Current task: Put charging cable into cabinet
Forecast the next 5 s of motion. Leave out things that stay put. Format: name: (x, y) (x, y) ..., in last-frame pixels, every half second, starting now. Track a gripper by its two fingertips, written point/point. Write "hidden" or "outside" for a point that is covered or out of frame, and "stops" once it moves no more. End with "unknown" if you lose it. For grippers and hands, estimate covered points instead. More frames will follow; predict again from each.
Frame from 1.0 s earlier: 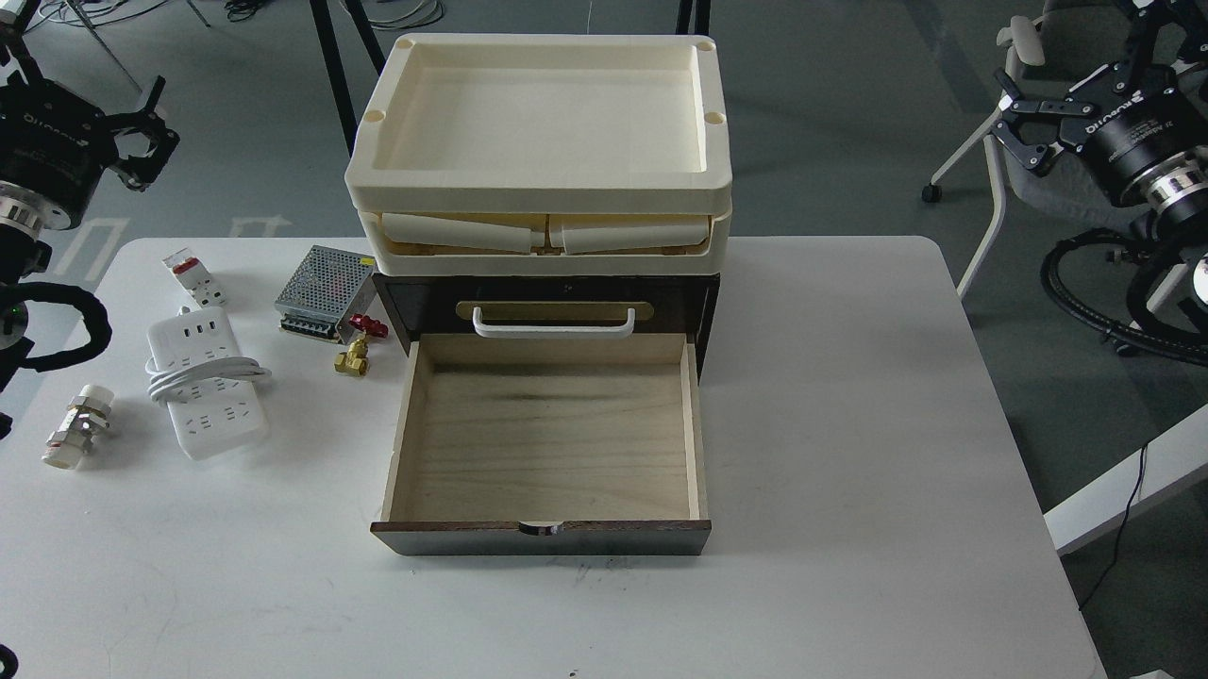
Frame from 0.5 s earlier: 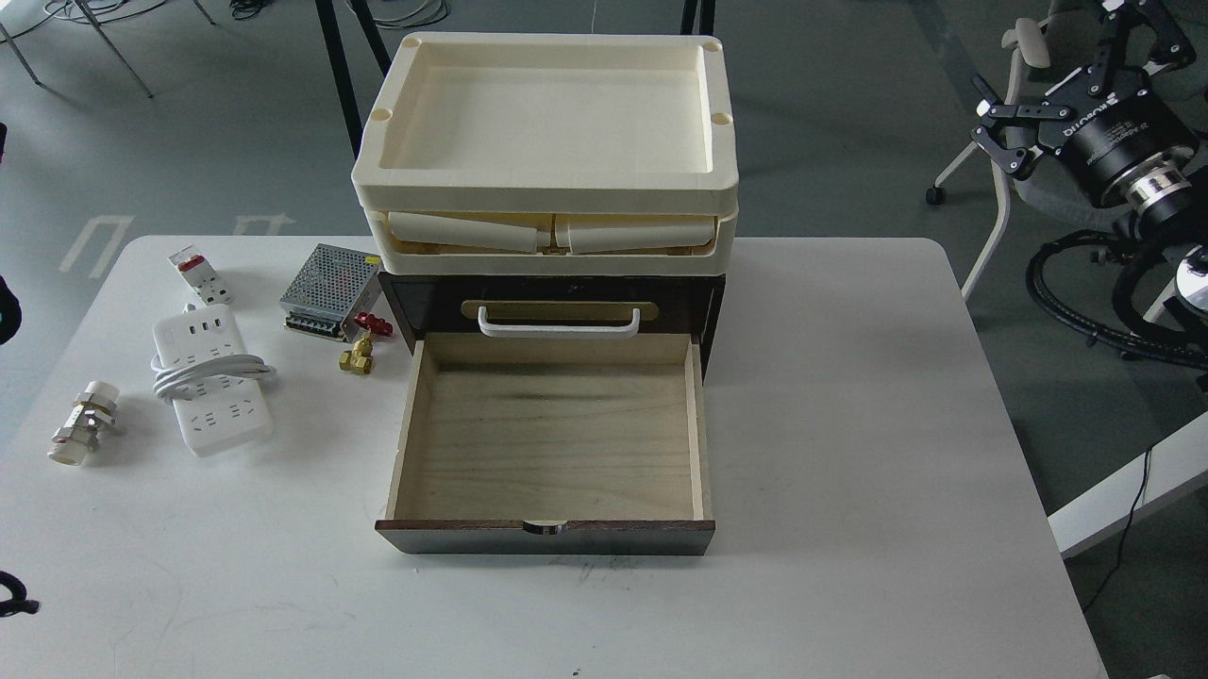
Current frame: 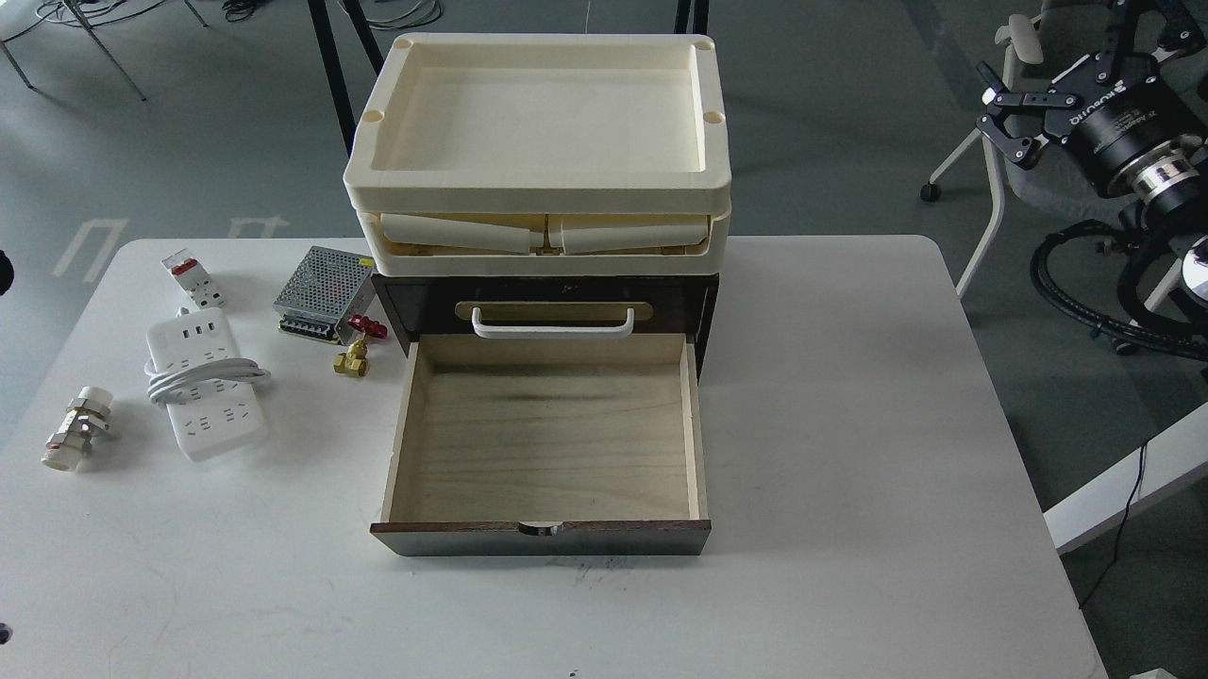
white power strip with wrapped cable: (208, 383) (208, 383) (208, 383) (208, 383) (208, 383) (208, 383) (208, 383) (213, 378) (214, 372) (213, 374) (277, 380)
robot's left gripper: outside outside (176, 175)/(107, 165) (176, 407)/(110, 363) (222, 378)/(156, 343) (228, 380)/(175, 347) (218, 374)/(192, 358) (216, 357)/(207, 351) (215, 338)/(215, 338) (136, 323)/(136, 323) (234, 333)/(234, 333)
robot's right gripper: outside/(1002, 48) outside/(1012, 65) (1122, 21)/(1025, 91) (1146, 42)/(1049, 109) (1144, 60)/(1049, 126) (1143, 70)/(1049, 135) (1144, 81)/(1050, 145) (1148, 92)/(1056, 155) (1149, 99)/(1057, 161) stops

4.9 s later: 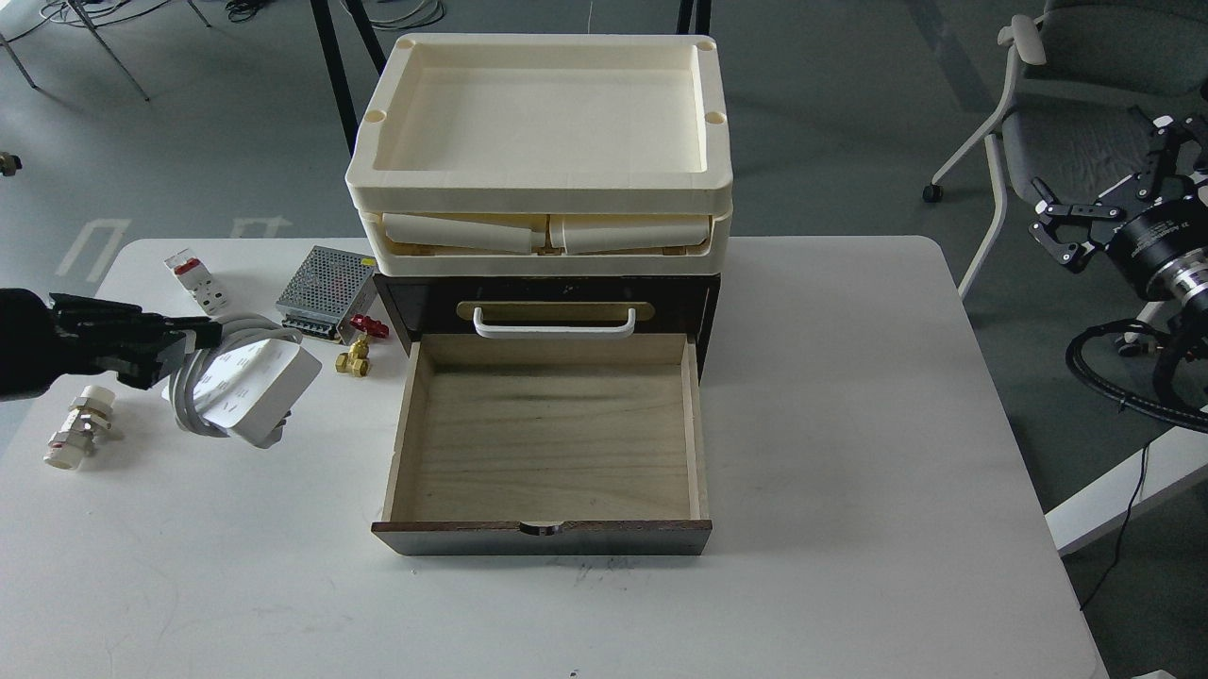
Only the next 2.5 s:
white power strip with wrapped cable: (245, 381) (448, 373) (515, 428) (534, 432) (546, 446) (547, 439)
robot's left gripper: (203, 328)/(203, 328) (396, 327)/(396, 327) (475, 392)/(475, 392) (480, 394)/(480, 394) (522, 408)/(517, 413) (514, 366)/(496, 399)
robot's right gripper: (1149, 106)/(1057, 167) (1171, 120)/(1079, 179) (1175, 120)/(1084, 179) (1174, 131)/(1083, 189) (1182, 144)/(1090, 201) (1186, 152)/(1094, 207)

